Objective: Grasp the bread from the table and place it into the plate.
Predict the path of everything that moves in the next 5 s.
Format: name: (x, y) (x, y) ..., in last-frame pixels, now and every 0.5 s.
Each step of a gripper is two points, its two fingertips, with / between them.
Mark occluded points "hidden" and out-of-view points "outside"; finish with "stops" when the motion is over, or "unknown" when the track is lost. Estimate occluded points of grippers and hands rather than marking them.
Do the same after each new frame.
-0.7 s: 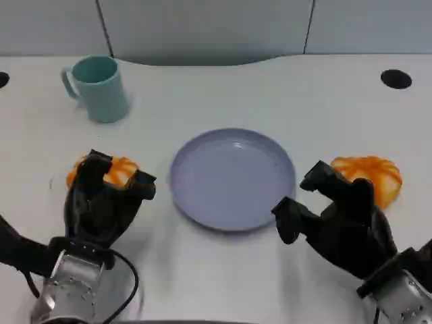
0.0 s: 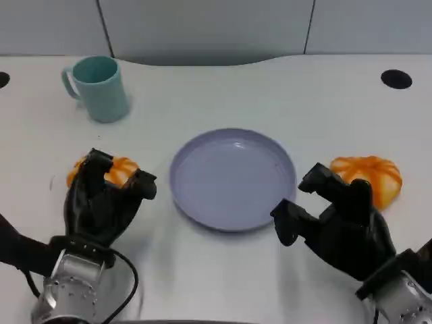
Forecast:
orange striped bread roll: (104, 180) (104, 180) (104, 180) (104, 180) (104, 180) (103, 181) (101, 186) (100, 191) (97, 167) (151, 142) (205, 118)
left gripper: (150, 193)/(103, 163) (135, 176)/(94, 124) (120, 159)/(85, 85) (118, 173)/(87, 97) (125, 198)/(104, 134) (124, 209)/(111, 155) (117, 211)/(105, 163) (114, 206)/(101, 174) (108, 182)/(95, 148) (157, 165)/(148, 124) (205, 147)/(200, 100)
right gripper: (287, 242)/(302, 188) (287, 239)/(303, 185) (287, 237)/(304, 183) (289, 240)/(306, 187) (295, 247)/(311, 193) (306, 255)/(323, 199) (319, 263)/(337, 205) (318, 260)/(337, 204) (308, 252)/(327, 196) (304, 242)/(325, 187) (299, 232)/(322, 178)

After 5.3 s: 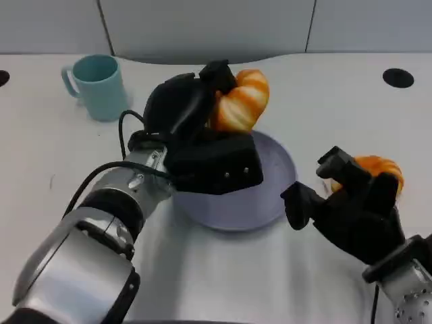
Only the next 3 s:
orange striped bread roll: (237, 103) (236, 181) (238, 188) stops
left gripper: (234, 136)/(232, 85) (238, 145)/(232, 63) (213, 76)/(200, 49) (186, 159)/(159, 126) (175, 209)/(141, 175) (173, 213)/(139, 178) (171, 213)/(136, 180)
right gripper: (297, 225)/(321, 173) (294, 225)/(316, 172) (286, 221)/(307, 168) (282, 231)/(304, 178) (285, 243)/(304, 190) (288, 248)/(304, 195) (288, 248)/(304, 194)

